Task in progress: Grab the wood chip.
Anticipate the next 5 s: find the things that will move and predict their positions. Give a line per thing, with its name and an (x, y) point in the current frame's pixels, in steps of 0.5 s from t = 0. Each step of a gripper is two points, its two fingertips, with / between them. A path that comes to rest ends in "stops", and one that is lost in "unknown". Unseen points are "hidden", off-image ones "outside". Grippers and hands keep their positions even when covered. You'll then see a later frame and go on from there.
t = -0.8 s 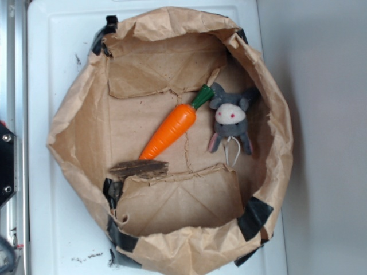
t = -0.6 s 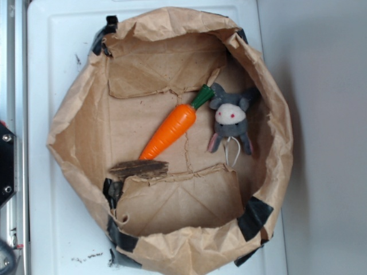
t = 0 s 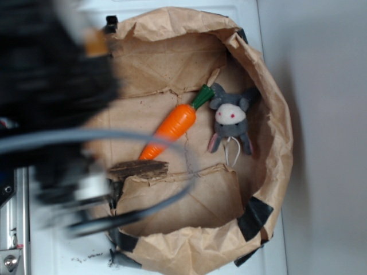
brown wood chip: (139, 169) (139, 169) (139, 169) (139, 169) (139, 169) (139, 169) (139, 169) (138, 167) hidden hidden (136, 159)
black robot gripper: (86, 95)/(80, 158) (170, 100)/(166, 156) (192, 112)/(190, 158) (123, 136)/(119, 181) (134, 133)/(131, 179) (159, 126)/(157, 170) (161, 131)/(159, 172) (149, 135)/(149, 174) (151, 122)/(149, 165) (145, 110)/(141, 157) (128, 115)/(124, 161)

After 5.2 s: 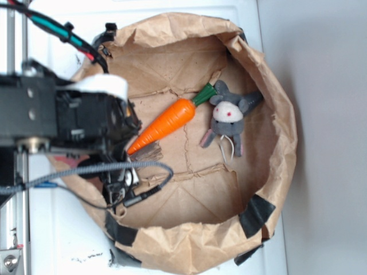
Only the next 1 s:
black robot gripper: (118, 126)/(115, 171) (117, 137)/(120, 179) (121, 142)/(127, 182)

